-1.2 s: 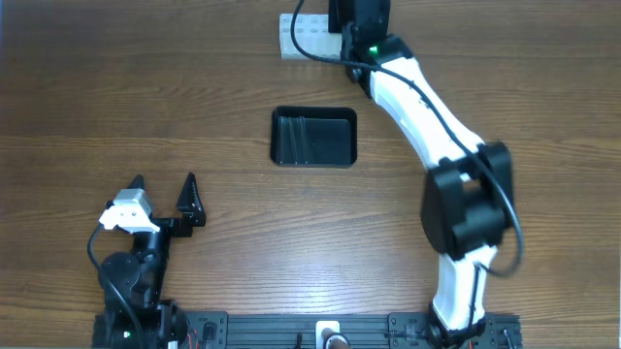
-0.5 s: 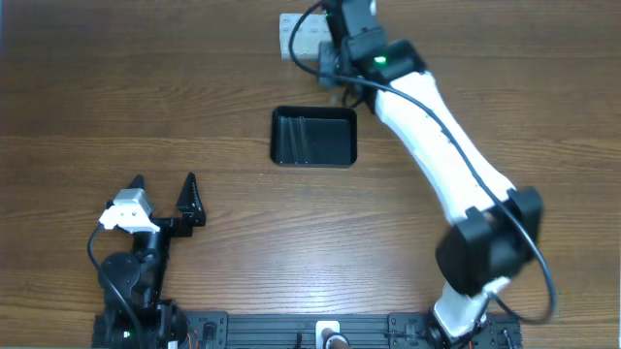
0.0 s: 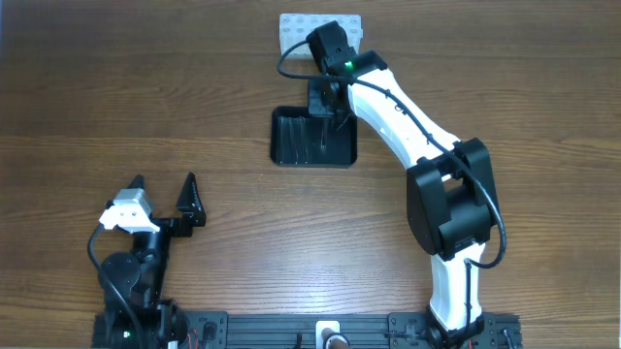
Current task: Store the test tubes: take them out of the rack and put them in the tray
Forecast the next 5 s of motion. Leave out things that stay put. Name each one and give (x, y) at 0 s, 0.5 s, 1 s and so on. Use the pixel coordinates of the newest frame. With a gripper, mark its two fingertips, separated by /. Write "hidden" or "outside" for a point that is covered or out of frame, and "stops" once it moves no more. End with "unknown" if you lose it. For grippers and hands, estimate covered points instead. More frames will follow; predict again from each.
clear test tube: (324, 132) (326, 142) (314, 141) (307, 141) stops
robot's right gripper: (325, 108)/(328, 108) (326, 115)/(329, 115) (313, 117)/(330, 117) (352, 27)/(383, 23) (448, 111)/(504, 113) (440, 164)/(495, 169) (437, 174)/(490, 179) stops

